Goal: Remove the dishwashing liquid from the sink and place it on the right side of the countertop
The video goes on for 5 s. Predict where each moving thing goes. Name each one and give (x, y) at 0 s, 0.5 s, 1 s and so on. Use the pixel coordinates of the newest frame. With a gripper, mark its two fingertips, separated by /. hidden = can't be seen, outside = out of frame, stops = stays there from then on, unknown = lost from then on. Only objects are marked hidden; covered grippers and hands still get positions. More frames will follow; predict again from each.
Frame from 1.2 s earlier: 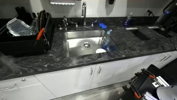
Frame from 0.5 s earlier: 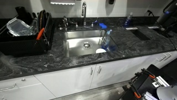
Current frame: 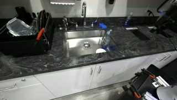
gripper: (156, 33)/(151, 32) (142, 32)/(136, 32) (136, 34)/(127, 35) (133, 32)/(124, 33) (130, 32)/(121, 33) (125, 33)/(116, 34) (120, 32)/(113, 33) (115, 31)/(108, 33) (112, 32)/(105, 34) (111, 33)/(104, 35) (111, 34)/(103, 36)

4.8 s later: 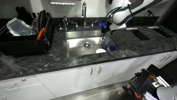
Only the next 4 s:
clear bottle of blue dishwashing liquid: (106, 40) (106, 40) (106, 40) (106, 37) (111, 30) (116, 25) (119, 24) (122, 26) (124, 25)
gripper: (111, 34)/(104, 36) (110, 35)/(104, 36) (109, 35)/(105, 36) (110, 31)/(105, 32) (116, 25)/(111, 25) (121, 20)/(117, 19) (125, 19)/(120, 18) (128, 21)/(123, 20) (132, 20)/(124, 17)

